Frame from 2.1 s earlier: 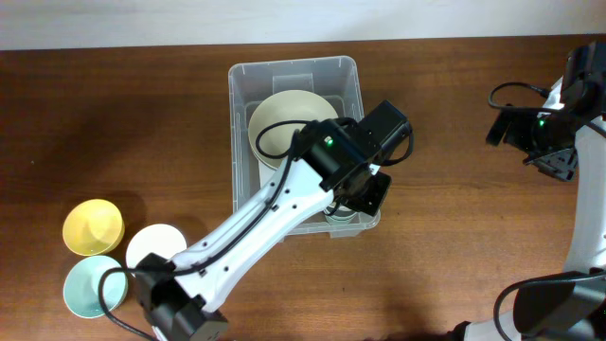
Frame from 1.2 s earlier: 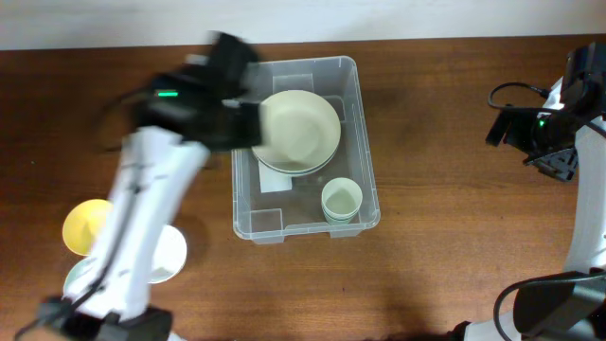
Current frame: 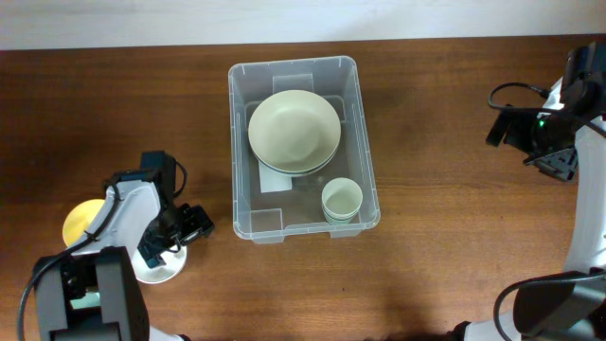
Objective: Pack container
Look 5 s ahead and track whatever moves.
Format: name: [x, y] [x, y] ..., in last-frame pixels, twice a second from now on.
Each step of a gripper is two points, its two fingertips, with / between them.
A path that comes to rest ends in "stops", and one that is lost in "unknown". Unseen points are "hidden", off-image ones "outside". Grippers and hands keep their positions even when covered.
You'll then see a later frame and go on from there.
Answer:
small white bowl: [156, 254] [159, 261] [192, 194] [246, 177] [274, 190] [277, 200] stops
small yellow bowl: [93, 227] [93, 227] [93, 227] [93, 227] [93, 227] [93, 227] [93, 227] [93, 227] [98, 222] [131, 184] [183, 168]
robot's left gripper: [165, 264]/[205, 238] [185, 250]/[186, 250] [192, 203]/[192, 203] [295, 163]/[295, 163] [298, 198]/[298, 198] [267, 196]/[293, 196] [101, 171]/[139, 146] [96, 212]/[127, 188] [126, 216]/[129, 214] [143, 198]/[143, 198] [239, 143]/[239, 143]

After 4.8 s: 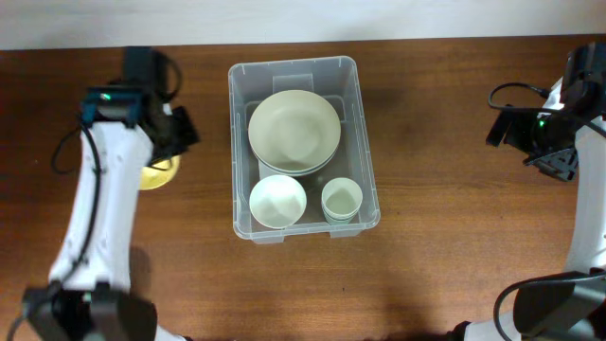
small yellow bowl: [151, 162] [232, 177] [277, 192] [278, 201] stops
small teal bowl: [95, 286] [95, 286] [95, 286] [95, 286] [95, 286] [95, 286] [95, 286] [104, 283] [148, 196] [244, 187] [273, 195]
robot's left gripper: [178, 147]/[179, 147] [303, 171]/[303, 171] [293, 197]/[308, 200] [181, 158]/[215, 149] [94, 242]/[126, 208] [99, 284]/[122, 246] [117, 275]/[129, 254] [125, 263]/[125, 262] [171, 148]/[171, 147] [291, 169]/[291, 169] [287, 190]/[302, 191]

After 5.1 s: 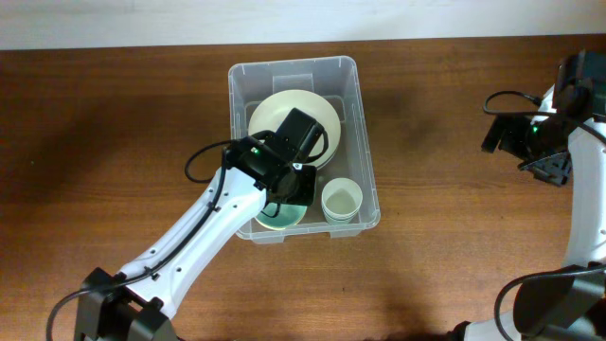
robot's left gripper: [283, 190]/[306, 192] [196, 157]/[235, 151] [99, 152]/[148, 134] [89, 155]/[145, 140] [122, 217]/[181, 214] [133, 223]/[191, 222] stops
robot's right gripper: [485, 148]/[532, 173] [480, 137]/[528, 160] [450, 90]/[501, 103] [466, 110]/[524, 121] [462, 198]/[517, 211] [457, 198]/[511, 210] [453, 201]/[505, 213] [471, 240]/[529, 253] [447, 219]/[499, 222] [423, 208]/[475, 201] [422, 211]/[473, 202]

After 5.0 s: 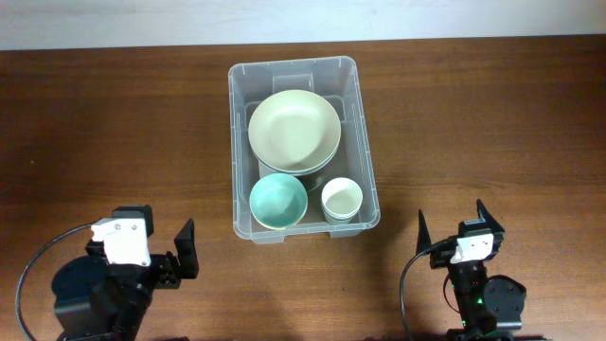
robot's left gripper: [133, 223]/[191, 222] [141, 223]/[198, 225] [139, 228]/[198, 230] [147, 212]/[202, 216] [156, 214]/[208, 217] [169, 213]/[220, 220] stops

